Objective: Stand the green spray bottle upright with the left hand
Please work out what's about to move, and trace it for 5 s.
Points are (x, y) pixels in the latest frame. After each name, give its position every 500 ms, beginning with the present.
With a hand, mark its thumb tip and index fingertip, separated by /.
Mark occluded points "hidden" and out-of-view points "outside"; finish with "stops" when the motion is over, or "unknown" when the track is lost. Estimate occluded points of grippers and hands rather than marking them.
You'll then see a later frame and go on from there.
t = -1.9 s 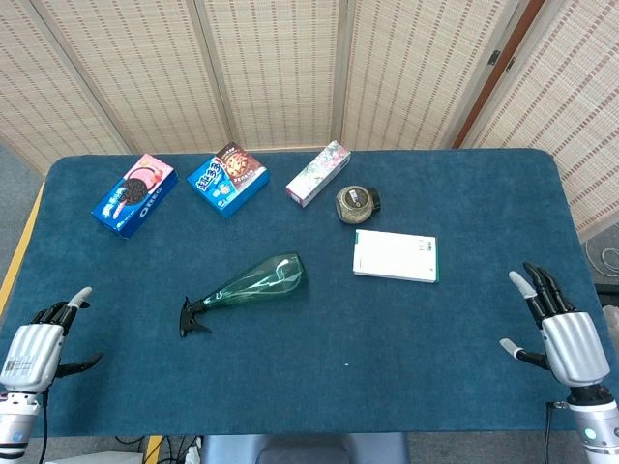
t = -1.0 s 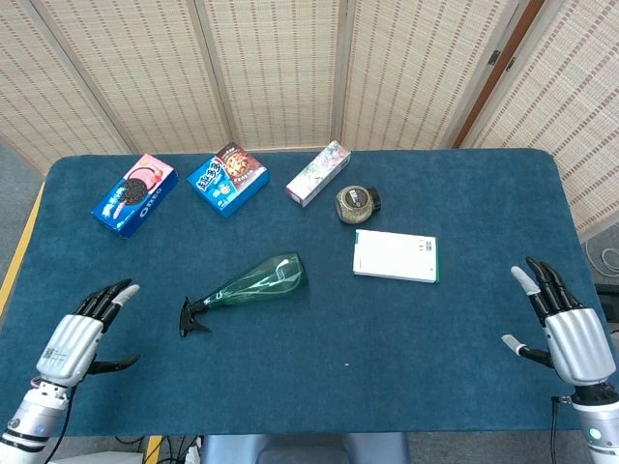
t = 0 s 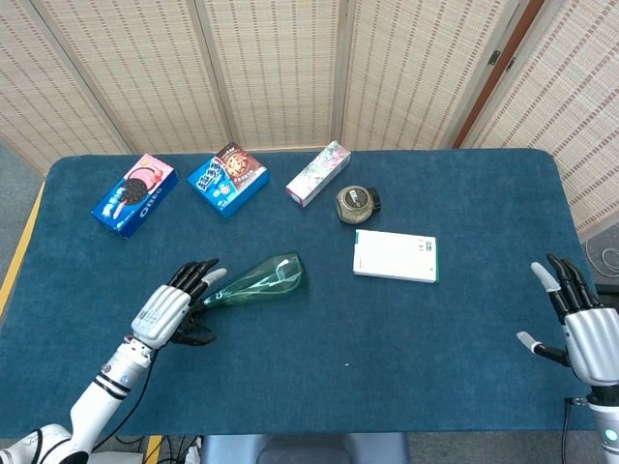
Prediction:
green spray bottle: (251, 287) (251, 287) (251, 287) (251, 287) (251, 286) (247, 282) (241, 275) stops
left robot hand: (215, 336)/(225, 271) (238, 328)/(251, 264) (246, 327)/(261, 266) (247, 320)/(261, 261) (241, 313)/(255, 256) (231, 302)/(242, 246) (218, 285)/(225, 230) (208, 277)/(215, 221) (211, 290)/(224, 232) (223, 291)/(247, 243) (230, 275)/(261, 250)
right robot hand: (518, 334)/(533, 264) (517, 334)/(532, 265) (521, 336)/(536, 267) (520, 336)/(536, 268) (521, 338)/(536, 268) (521, 338)/(536, 268) (522, 338)/(537, 269) (526, 339)/(543, 270) (531, 340)/(550, 270) stops

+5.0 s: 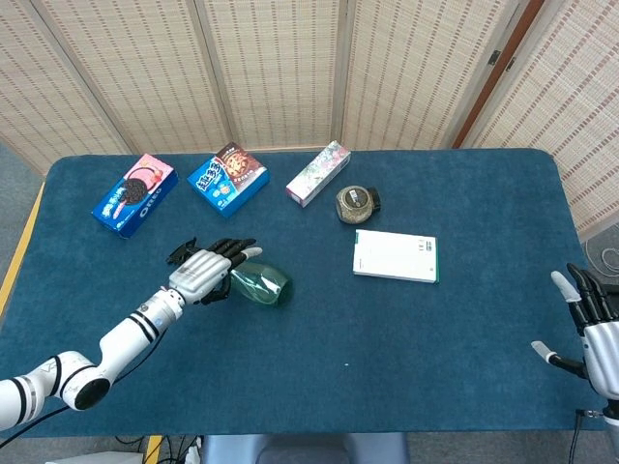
green spray bottle: (238, 272) (238, 272) (238, 272) (238, 272) (238, 272) (238, 273) (233, 278) (213, 289) (186, 297) (160, 299) (137, 295)
left robot hand: (230, 275)/(261, 250) (244, 279)/(275, 258) (261, 289)/(290, 270) (269, 303)/(300, 286) (271, 301)/(302, 281) (274, 288)/(301, 268) (274, 296)/(297, 278) (252, 317)/(277, 294) (216, 334)/(242, 310) (180, 341)/(207, 317) (144, 341)/(170, 318)
right robot hand: (533, 343)/(552, 274) (530, 343)/(549, 274) (530, 345)/(549, 275) (530, 345)/(549, 276) (528, 345)/(546, 276) (528, 345)/(547, 276) (531, 346)/(551, 277) (529, 346)/(548, 277) (524, 346)/(543, 277) stops

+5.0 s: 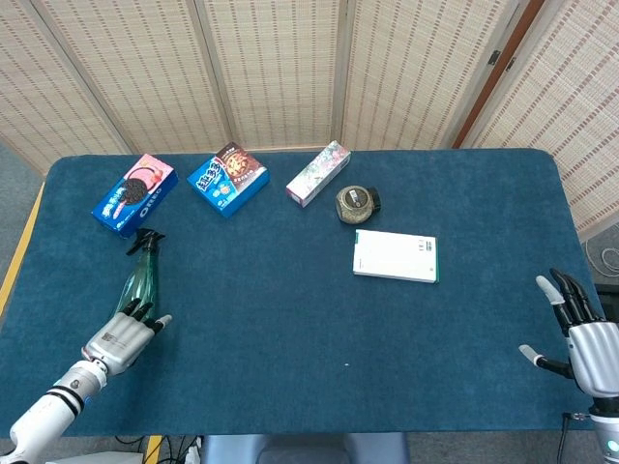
green spray bottle: (137, 295) (137, 297) (136, 298) (135, 298) (135, 298) (136, 298) (136, 298) (147, 303) (158, 311) (163, 314) (163, 316)
left robot hand: (144, 341)/(170, 318) (144, 333)/(172, 306) (139, 304)/(162, 274) (123, 268)/(138, 257) (122, 265)/(133, 261) (132, 265)/(139, 263) (127, 265)/(134, 262) (145, 273)/(154, 270) (168, 286)/(180, 285) (183, 300)/(198, 296) (186, 311)/(206, 292)

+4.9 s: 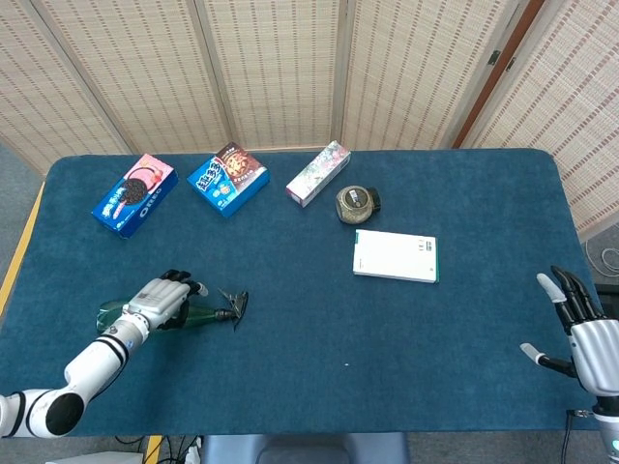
green spray bottle: (163, 316) (163, 315) (163, 315) (163, 316) (162, 318) (157, 321) (157, 320) (163, 318) (182, 312) (190, 286) (174, 268)
left robot hand: (188, 304)/(206, 294) (179, 343)/(205, 283) (185, 343)/(211, 287) (184, 342)/(205, 296) (183, 340)/(200, 303) (182, 338)/(194, 307) (181, 337)/(194, 307) (186, 334)/(197, 304) (200, 325)/(204, 296) (198, 295)/(192, 264) (178, 273)/(159, 245)

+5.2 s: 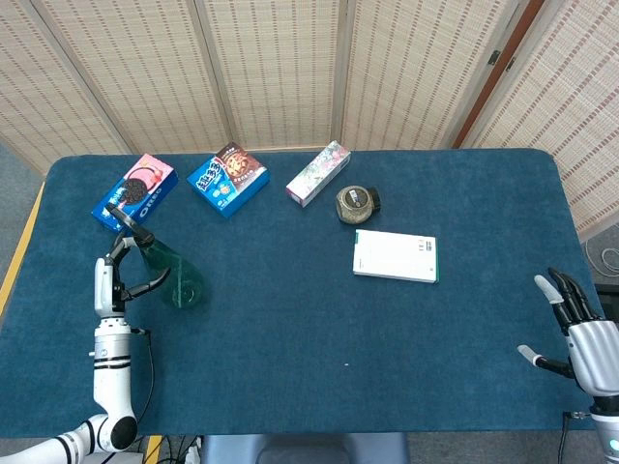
green spray bottle: (165, 266) (166, 276) (171, 279) (169, 278) (168, 279) (162, 279) stops
left robot hand: (169, 269)/(145, 244) (173, 282)/(145, 257) (179, 285)/(155, 259) (176, 284)/(149, 259) (172, 287)/(144, 258) (164, 287)/(136, 256) (159, 286)/(132, 255) (160, 292)/(135, 255) (157, 296)/(139, 252) (142, 298)/(122, 253) (111, 301)/(93, 264)
right robot hand: (519, 347)/(536, 276) (518, 348)/(535, 277) (518, 348)/(534, 277) (516, 348)/(531, 277) (514, 347)/(529, 277) (510, 347)/(524, 277) (509, 347)/(522, 276) stops

